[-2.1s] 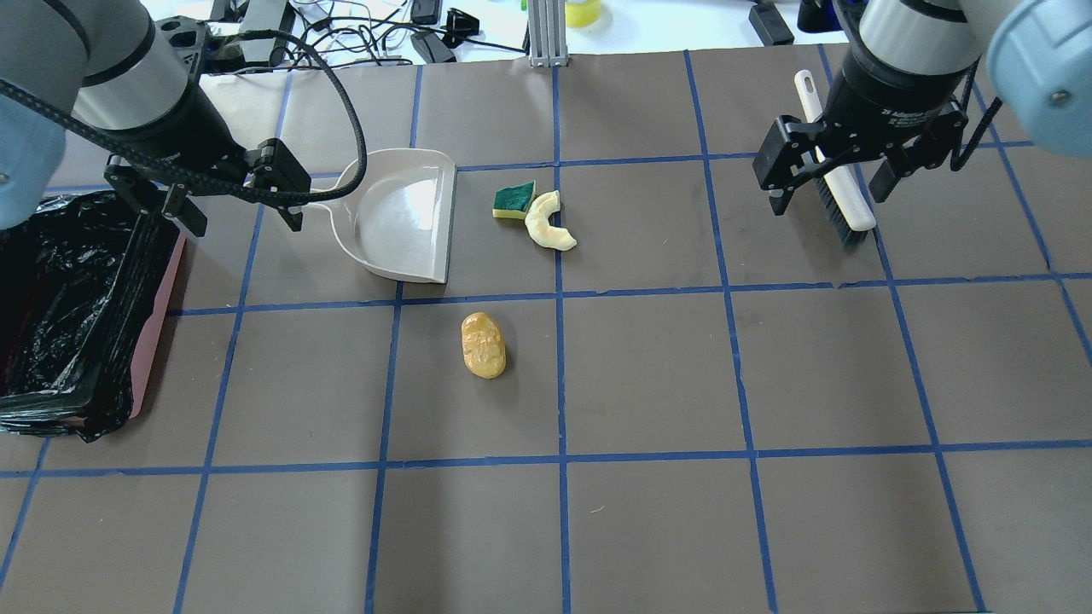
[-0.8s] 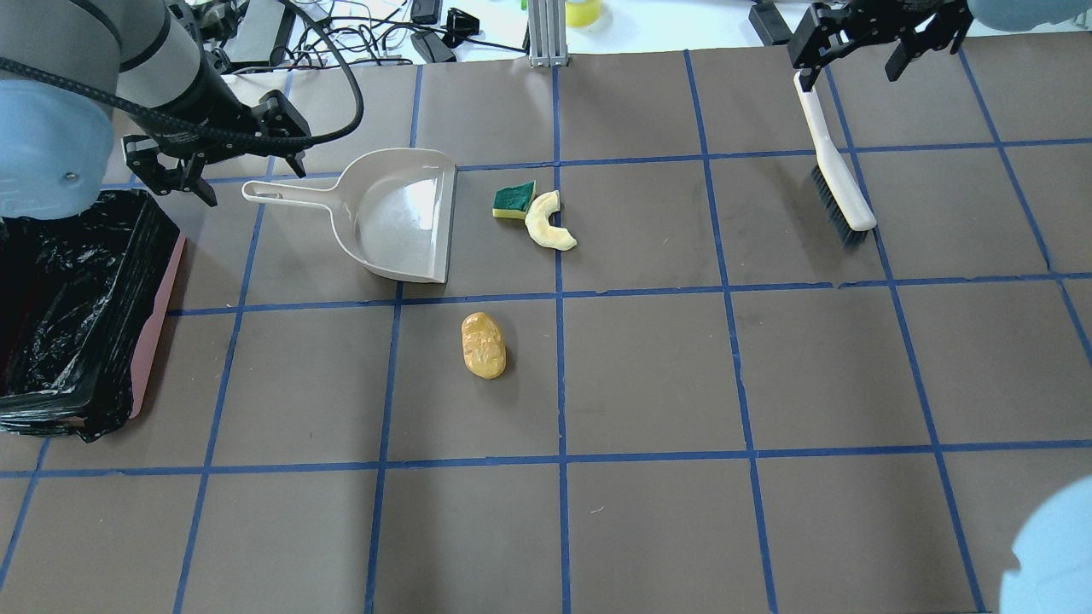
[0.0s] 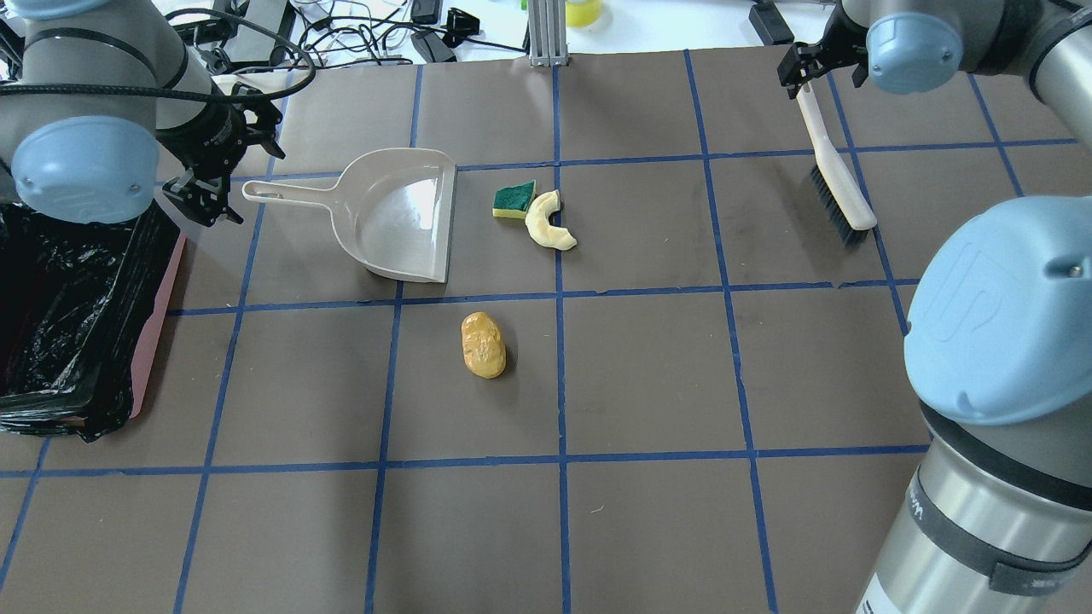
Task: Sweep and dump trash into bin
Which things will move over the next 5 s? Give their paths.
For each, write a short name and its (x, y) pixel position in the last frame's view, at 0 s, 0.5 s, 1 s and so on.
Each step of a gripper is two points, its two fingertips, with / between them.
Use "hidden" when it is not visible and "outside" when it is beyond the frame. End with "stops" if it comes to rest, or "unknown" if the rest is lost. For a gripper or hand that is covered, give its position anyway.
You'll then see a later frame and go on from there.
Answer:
beige dustpan: (386, 211) (386, 211) (386, 211) (386, 211) (385, 211) (380, 208) (374, 204) (382, 202) (400, 202) (408, 203) (409, 204)
white hand brush with black bristles: (836, 172) (836, 172) (836, 172) (836, 172) (836, 172) (838, 172) (840, 171) (835, 166) (825, 158) (761, 149) (682, 151)
robot's left gripper: (240, 218)/(277, 158) (268, 192)/(292, 136) (288, 210)/(309, 159) (280, 209)/(300, 158) (283, 209)/(302, 160) (289, 203)/(301, 170) (285, 189)/(291, 171) (277, 177)/(284, 159) (304, 181)/(309, 162) (313, 196)/(316, 178) (315, 201)/(318, 183)
robot's right gripper: (793, 94)/(853, 83) (784, 103)/(839, 90) (777, 107)/(828, 94) (778, 108)/(826, 94) (781, 110)/(820, 98) (788, 112)/(821, 102) (793, 112)/(818, 105) (800, 109)/(815, 105) (802, 88)/(818, 85) (739, 70)/(756, 69) (675, 72)/(691, 74)

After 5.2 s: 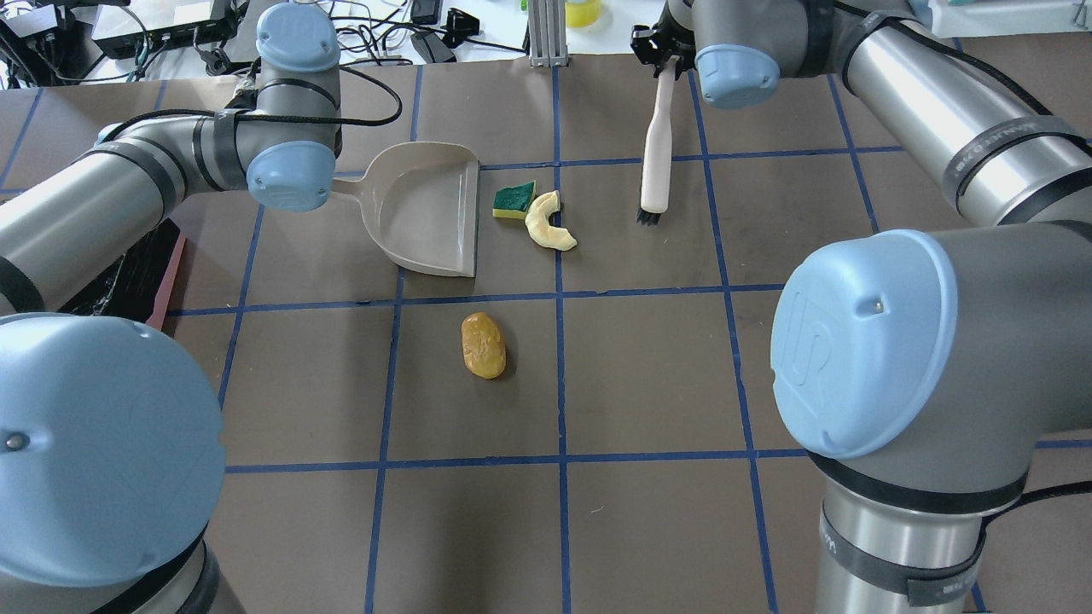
beige dustpan: (409, 205) (411, 206) (411, 206) (411, 206) (411, 206) (411, 206) (411, 206) (411, 206) (411, 203) (397, 213) (373, 251)
white hand brush with black bristles: (657, 152) (622, 164) (596, 184) (565, 191) (526, 187) (476, 182) (446, 193) (472, 195) (529, 212) (574, 245) (573, 295)
green and yellow sponge: (514, 201) (514, 201) (514, 201) (503, 192) (482, 172) (448, 164) (431, 167) (435, 174) (438, 172) (427, 181) (406, 217)
pale yellow curved food piece: (548, 223) (548, 223) (547, 223) (529, 218) (494, 207) (445, 206) (411, 214) (415, 215) (417, 212) (403, 220) (378, 258)
robot's left gripper: (316, 202)/(319, 184) (318, 205)/(321, 187) (318, 206)/(321, 188) (319, 205)/(321, 188) (318, 205)/(321, 187) (318, 205)/(320, 187) (317, 203)/(320, 185) (317, 204)/(320, 186) (322, 203)/(325, 185) (298, 208)/(303, 189) (269, 249)/(275, 230)
robot's right gripper: (657, 73)/(673, 75) (626, 88)/(642, 91) (598, 119)/(614, 122) (577, 114)/(592, 117) (542, 115)/(556, 120) (503, 113)/(517, 120) (474, 122)/(489, 130) (494, 124)/(509, 129) (542, 122)/(559, 126) (585, 169)/(603, 172) (585, 214)/(603, 218)

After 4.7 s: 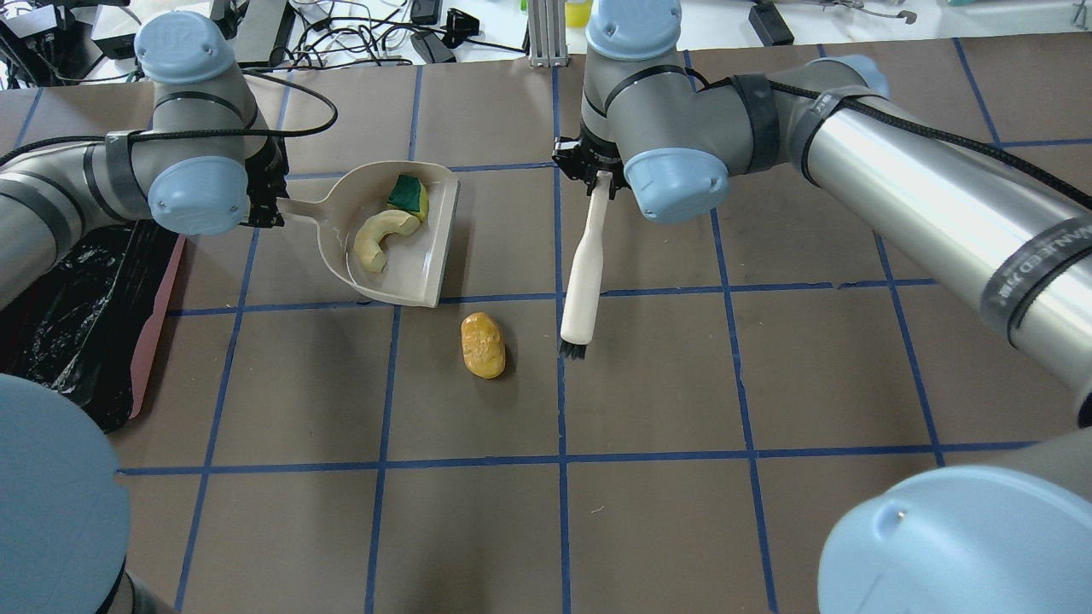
beige dustpan: (377, 229) (372, 273) (384, 312) (382, 317) (380, 321) (380, 321) (380, 319) (381, 319) (385, 316) (389, 308) (385, 297)
white hand brush with black bristles: (585, 275) (562, 310) (545, 317) (530, 319) (512, 319) (474, 302) (431, 291) (424, 295) (449, 304) (494, 289) (604, 246)
green and yellow sponge: (409, 196) (406, 236) (414, 273) (411, 277) (408, 281) (408, 278) (408, 272) (408, 273) (412, 270) (416, 264) (418, 251)
pale yellow curved food piece: (382, 235) (377, 280) (389, 319) (387, 324) (385, 329) (384, 327) (368, 324) (365, 324) (369, 321) (373, 313) (368, 303)
golden potato-shaped item: (483, 345) (483, 345) (483, 345) (480, 345) (473, 342) (428, 318) (392, 308) (388, 307) (402, 306) (408, 299) (404, 288)
robot's left gripper: (278, 227)/(283, 208) (268, 270)/(274, 250) (280, 315)/(285, 294) (276, 327)/(280, 306) (279, 330)/(281, 309) (280, 330)/(283, 309) (280, 329)/(283, 308) (281, 329)/(283, 308) (283, 327)/(285, 306) (289, 319)/(291, 298) (290, 315)/(294, 294)
robot's right gripper: (592, 193)/(610, 196) (572, 224)/(590, 228) (554, 231)/(572, 234) (541, 235)/(558, 238) (528, 236)/(544, 240) (496, 219)/(512, 225) (466, 207)/(482, 215) (462, 214)/(477, 222) (475, 223)/(491, 229) (512, 206)/(529, 211) (599, 166)/(617, 168)

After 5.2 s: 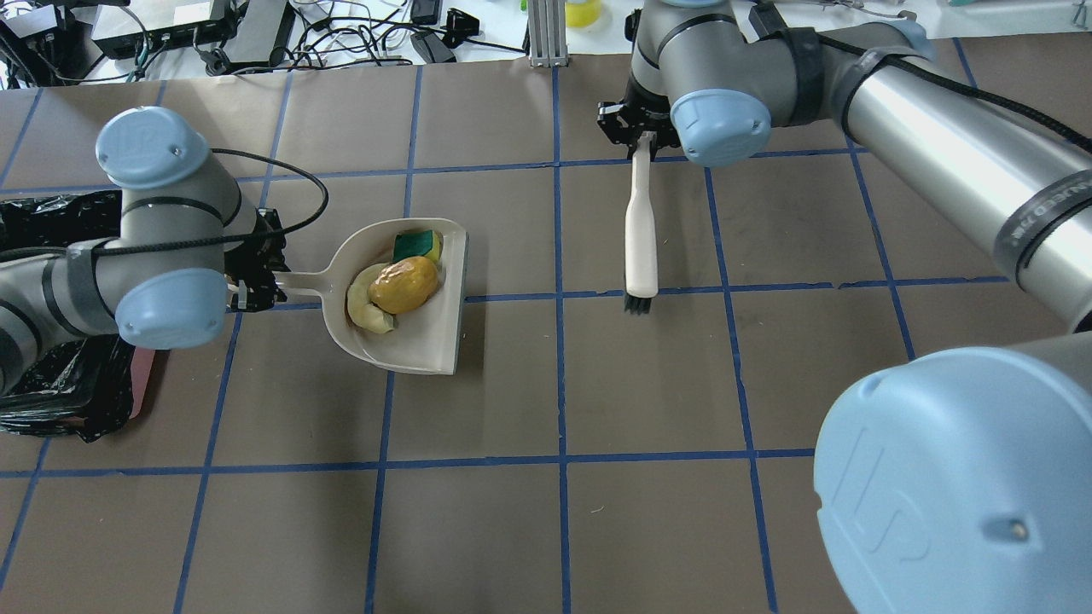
beige dustpan: (384, 293) (311, 212) (180, 190) (56, 224) (12, 260) (3, 263) (4, 250) (7, 231) (5, 213) (7, 197) (29, 176)
white hand brush with black bristles: (640, 232) (753, 203) (830, 192) (864, 189) (864, 187) (861, 187) stops
green and yellow sponge: (418, 247) (348, 165) (226, 142) (100, 175) (36, 218) (12, 235) (6, 237) (19, 239) hidden hidden hidden
pale yellow curved food piece: (367, 300) (296, 225) (166, 205) (37, 226) hidden hidden hidden hidden (79, 322) (79, 331) (79, 331)
golden potato-shaped item: (403, 285) (330, 206) (202, 186) (67, 221) (12, 258) (1, 273) (11, 287) (70, 335) (79, 343) stops
robot's left gripper: (280, 298)/(284, 277) (205, 224)/(208, 202) (59, 184)/(64, 159) outside outside outside outside outside outside outside outside
robot's right gripper: (632, 155)/(649, 156) (738, 122)/(756, 123) (814, 113)/(831, 112) (837, 116)/(854, 115) (838, 110)/(854, 109) (836, 112)/(852, 111) (832, 116)/(848, 115) (830, 119)/(846, 118) (823, 121)/(852, 120) (819, 121)/(859, 119) (823, 120)/(864, 118)

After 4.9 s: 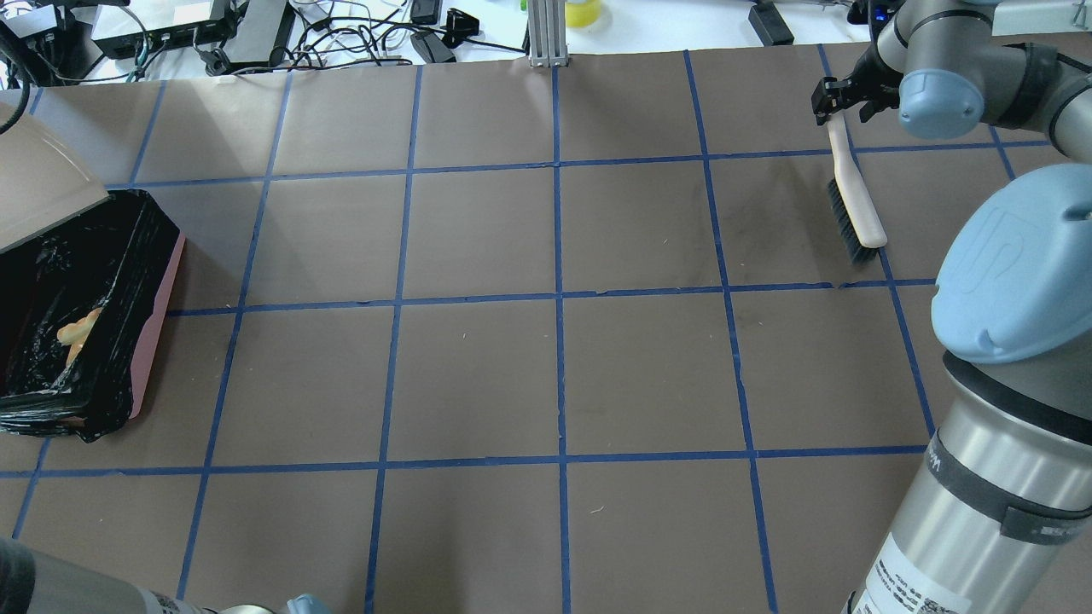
beige dustpan: (14, 181) (111, 158) (218, 160) (306, 178) (367, 192) (384, 201) (393, 204) (395, 208) stops
robot's left gripper: outside outside/(2, 36) (132, 109)/(143, 87) (200, 168)/(206, 147) (272, 201)/(274, 182) (291, 211)/(293, 193) (300, 212)/(302, 194) (302, 215)/(305, 197) (302, 217)/(305, 200) (299, 216)/(307, 179) (295, 185)/(328, 135)
robot's right gripper: (821, 120)/(862, 118) (831, 119)/(871, 117) (833, 114)/(874, 113) (829, 106)/(875, 104) (798, 106)/(851, 102) (754, 134)/(814, 126) (768, 143)/(831, 133) (769, 163)/(837, 153) (758, 167)/(840, 156) (762, 159)/(851, 150) (768, 155)/(861, 152)

